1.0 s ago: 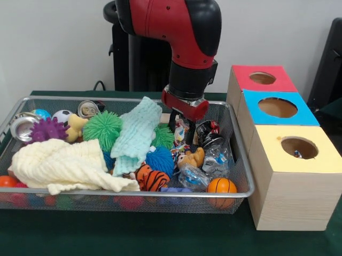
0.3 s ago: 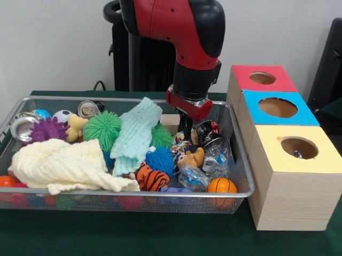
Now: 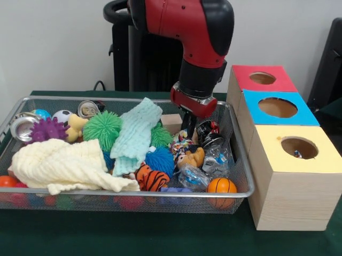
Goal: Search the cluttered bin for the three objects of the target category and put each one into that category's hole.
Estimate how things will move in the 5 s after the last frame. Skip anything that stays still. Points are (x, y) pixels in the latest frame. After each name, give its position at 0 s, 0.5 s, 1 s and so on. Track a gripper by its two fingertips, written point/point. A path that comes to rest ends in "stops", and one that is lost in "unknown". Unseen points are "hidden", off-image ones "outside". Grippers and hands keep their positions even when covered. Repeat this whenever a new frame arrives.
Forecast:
crumpled multicolored paper: (181, 146) (179, 140) (171, 137) (162, 133) (182, 94) (233, 59) (297, 60) (339, 77) (339, 88) (339, 89) (330, 85)
gripper: (184, 133)/(184, 133) (180, 123)/(180, 123) (170, 119)/(170, 119) (167, 107)/(167, 107) (185, 64)/(185, 64) (240, 9)/(240, 9) (322, 5)/(322, 5) outside outside outside (341, 42)/(341, 42)

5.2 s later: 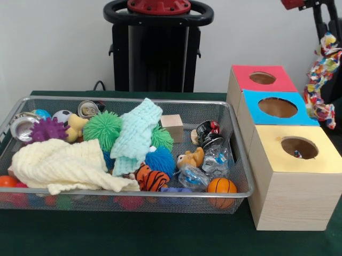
crumpled multicolored paper: (322, 81) (295, 88) (292, 109) (293, 120) (291, 127) (289, 138) (300, 153) (299, 154) (303, 143) (305, 139) (303, 131)
gripper: (328, 43)/(328, 43) (301, 52)/(301, 52) (296, 81)/(296, 81) (299, 99)/(299, 99) (294, 107)/(294, 107) (298, 119)/(298, 119) (303, 130)/(303, 130) (288, 151)/(288, 151) (289, 151)/(289, 151) (291, 153)/(291, 153) (296, 133)/(296, 133)

